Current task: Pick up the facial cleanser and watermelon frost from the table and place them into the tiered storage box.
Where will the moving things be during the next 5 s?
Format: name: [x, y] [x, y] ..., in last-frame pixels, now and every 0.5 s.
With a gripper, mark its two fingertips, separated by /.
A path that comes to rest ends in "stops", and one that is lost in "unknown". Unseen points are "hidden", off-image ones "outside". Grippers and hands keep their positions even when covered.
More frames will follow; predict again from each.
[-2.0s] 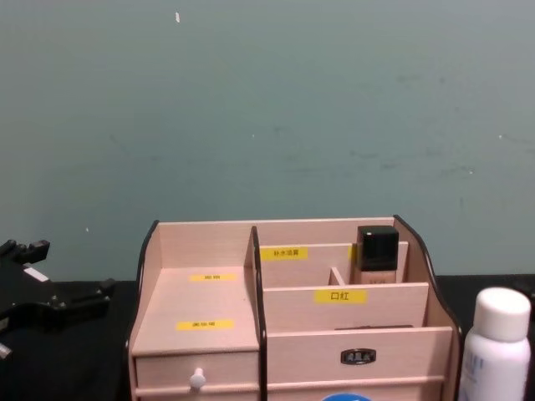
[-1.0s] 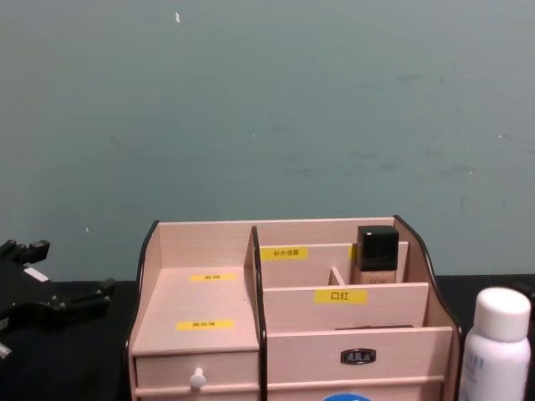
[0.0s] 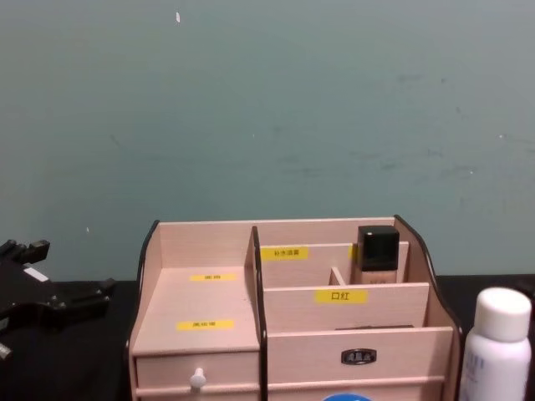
white spray bottle: [494, 368] [494, 368] [494, 368] [494, 368] [494, 368] [494, 368] [493, 368] [492, 369] [490, 370] [490, 369] [493, 350]
robot's right gripper: [525, 290]/outside outside outside [532, 384]/outside [498, 399]/outside [466, 390]/[511, 341] [451, 387]/[496, 338] [455, 382]/[493, 341] [461, 375]/[488, 346] [461, 375]/[488, 346] [470, 354]/[497, 326]

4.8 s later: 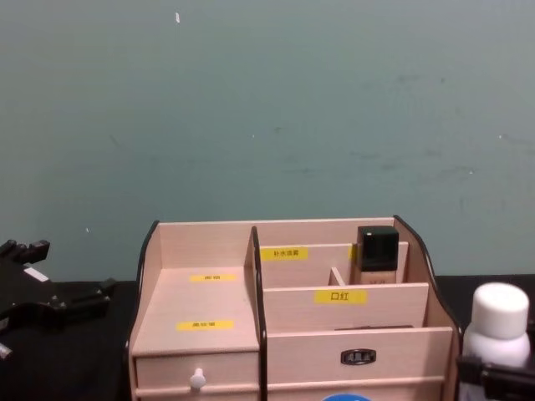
white spray bottle: [492, 366] [494, 327] [430, 255] [366, 183] [333, 189] [312, 196] [305, 207] [303, 220] [303, 234] [303, 248] [301, 252]
robot's right gripper: [465, 366]/[492, 338] [467, 315]/[494, 287] [417, 210]/[445, 185] [339, 170]/[369, 151] [306, 173]/[336, 156] [287, 184]/[316, 167] [281, 194]/[310, 178] [275, 213]/[304, 197] [279, 231]/[308, 215] [279, 239]/[307, 223] [276, 239]/[309, 221]

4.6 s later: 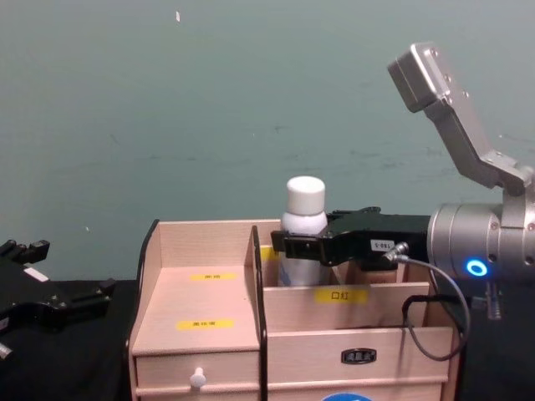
robot's right gripper: [279, 239]/[307, 223] [274, 241]/[312, 220] [275, 229]/[322, 201] [312, 238]/[359, 201] [343, 369]/[390, 315] outside/[403, 378] outside/[396, 393] outside outside outside/[365, 396] outside/[358, 398]

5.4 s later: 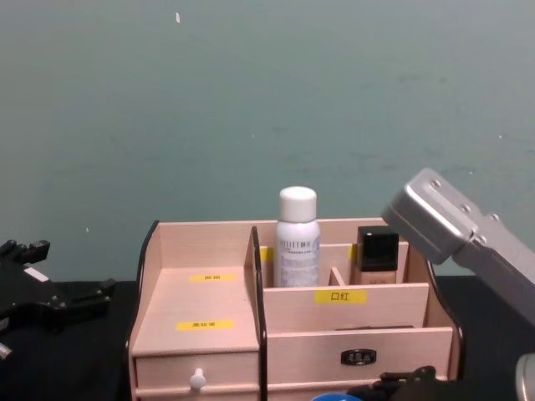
cream jar with blue lid: [337, 399] [334, 399] [334, 399] [334, 399] [333, 399] [303, 376] [246, 326] [210, 283] [208, 271] [207, 279] [207, 287]
robot's right gripper: outside/[355, 399] outside outside outside outside/[351, 397] [296, 399]/[330, 352] [225, 316]/[265, 277] [190, 278]/[230, 246] [190, 265]/[230, 237] [189, 276]/[228, 248] [187, 277]/[231, 245]

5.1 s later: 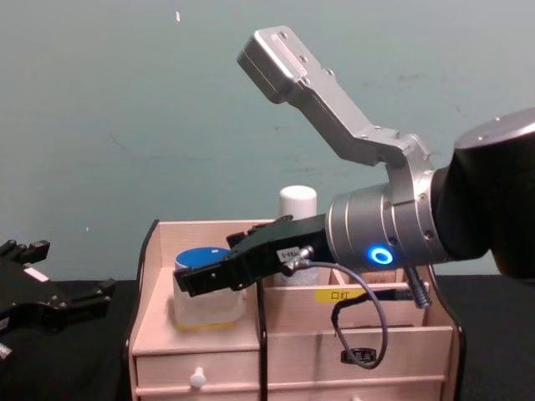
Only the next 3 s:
robot's right gripper: [185, 278]/[233, 244] [188, 252]/[242, 213] [245, 156]/[306, 116] [418, 129]/[485, 97] [459, 187]/[523, 159] [463, 215]/[526, 186] [463, 214]/[526, 185]

